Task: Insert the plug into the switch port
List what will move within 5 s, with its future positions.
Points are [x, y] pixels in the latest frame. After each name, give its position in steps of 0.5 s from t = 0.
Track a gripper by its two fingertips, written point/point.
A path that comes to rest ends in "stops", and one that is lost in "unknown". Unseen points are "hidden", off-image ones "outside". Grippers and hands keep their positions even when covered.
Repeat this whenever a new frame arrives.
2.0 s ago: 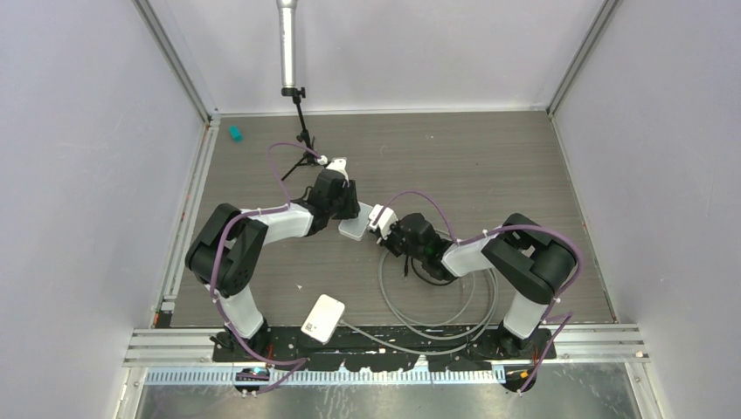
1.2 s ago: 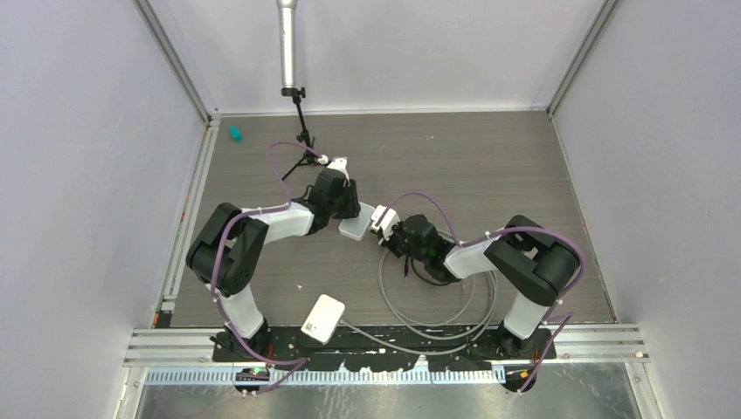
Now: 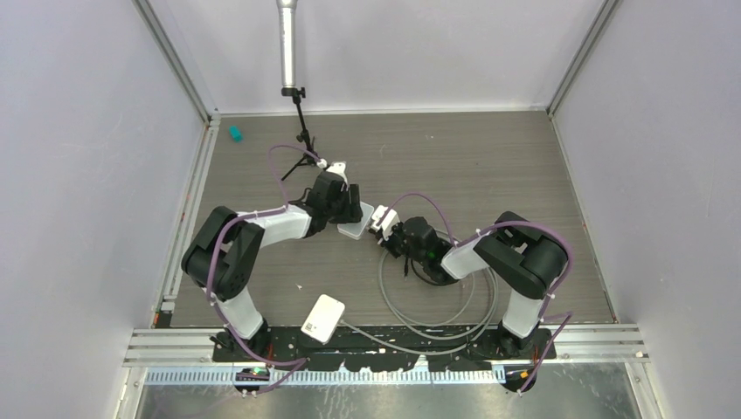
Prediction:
robot's left gripper: [343, 212]/[361, 212] [344, 215]/[358, 215] [344, 215]/[358, 215] [345, 216]/[358, 215] [345, 217]/[358, 216] [346, 216]/[357, 216] [336, 224]/[357, 225] [317, 219]/[341, 218] [315, 212]/[339, 211] stops
robot's right gripper: [377, 234]/[378, 234] [377, 234]/[378, 234] [378, 234]/[378, 234] [376, 235]/[376, 235] [376, 233]/[376, 233] [375, 232]/[375, 232] [374, 234]/[379, 228] [392, 224]/[415, 214] [412, 226]/[441, 224] [394, 255]/[411, 252] [397, 274]/[411, 272]

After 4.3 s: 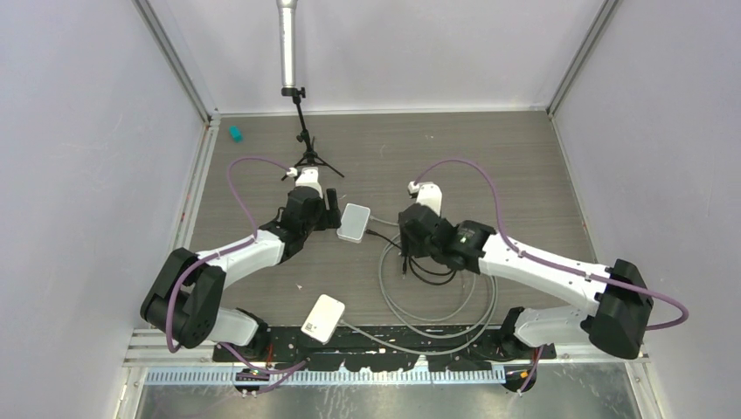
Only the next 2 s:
robot's right gripper: [404, 243]/[421, 241] [397, 273]/[411, 270] [399, 268]/[411, 267] [401, 267]/[404, 266] [405, 277]/[407, 276]

